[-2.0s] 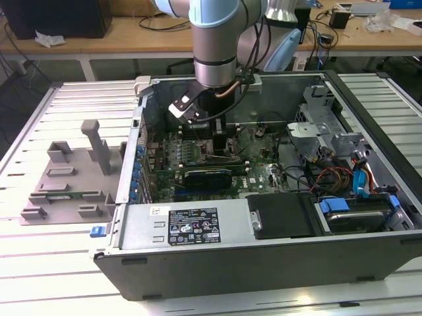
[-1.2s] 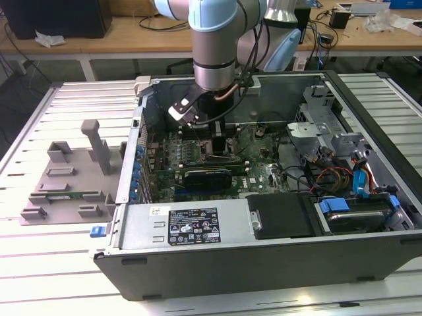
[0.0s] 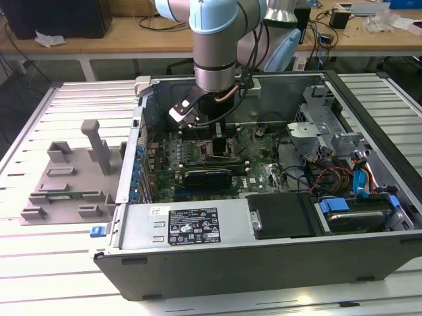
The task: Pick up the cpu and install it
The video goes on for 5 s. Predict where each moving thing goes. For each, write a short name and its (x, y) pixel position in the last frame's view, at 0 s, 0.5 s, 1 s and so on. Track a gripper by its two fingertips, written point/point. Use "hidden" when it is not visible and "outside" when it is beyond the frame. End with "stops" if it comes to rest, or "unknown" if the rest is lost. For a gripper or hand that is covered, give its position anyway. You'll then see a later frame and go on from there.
gripper: (218, 158)/(217, 145) (218, 158)/(217, 146) (218, 159)/(217, 144) (218, 158)/(216, 144) (218, 155)/(217, 140) (218, 153)/(217, 139) (218, 153)/(217, 140) stops

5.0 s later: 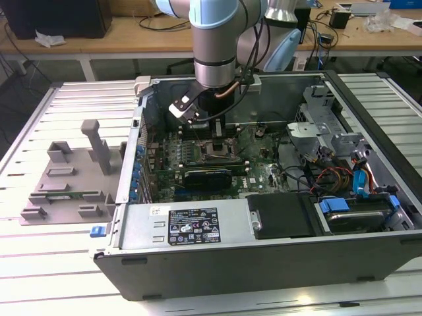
gripper: (217, 150)/(217, 149) (217, 150)/(217, 150) (217, 150)/(217, 149) (218, 146)/(218, 146) (218, 139)/(218, 139) (218, 133)/(218, 133) (218, 133)/(218, 132) (218, 133)/(218, 132) (218, 132)/(218, 132) (218, 131)/(218, 131) (219, 125)/(219, 125)

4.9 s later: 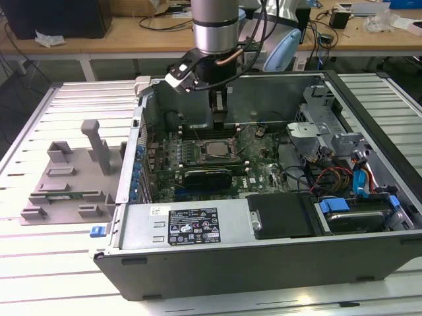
gripper: (219, 127)/(219, 127) (219, 123)/(219, 123) (219, 123)/(219, 123) (221, 123)/(221, 123) (226, 123)/(226, 122) (230, 123)/(230, 122) (239, 122)/(239, 122) (249, 122)/(249, 122) (261, 122)/(261, 122) (261, 123)/(261, 123) (261, 127)/(261, 127)

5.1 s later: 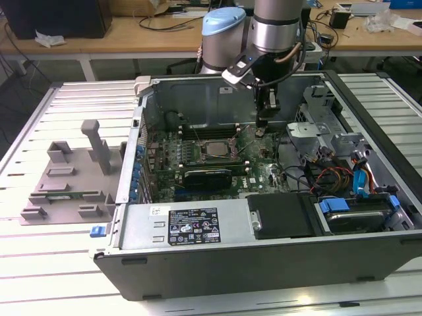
metal CPU socket retention bracket: (242, 141) (242, 141) (242, 141) (242, 141) (242, 141) (240, 141) (238, 140) (235, 139) (233, 139) (231, 139) (224, 144)
gripper: (261, 128)/(261, 127) (261, 131)/(261, 131) (259, 135)/(259, 135) (259, 136)/(259, 136) (259, 136)/(259, 136) (254, 136)/(254, 136) (249, 136)/(249, 136) (245, 137)/(245, 136) (241, 137)/(241, 136) (237, 137)/(237, 137) (234, 137)/(234, 137)

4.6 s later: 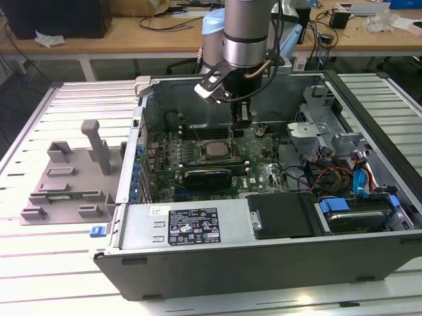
metal CPU socket retention bracket: (230, 139) (222, 145) (218, 149) stops
gripper: (237, 137)/(237, 137) (234, 137)/(234, 137) (234, 137)/(234, 137) (230, 140)/(230, 140) (226, 142)/(226, 142) (222, 144)/(222, 143) (220, 145)/(220, 145) (220, 145)/(220, 145) (219, 146)/(219, 146) (218, 148)/(218, 147) (217, 149)/(217, 149)

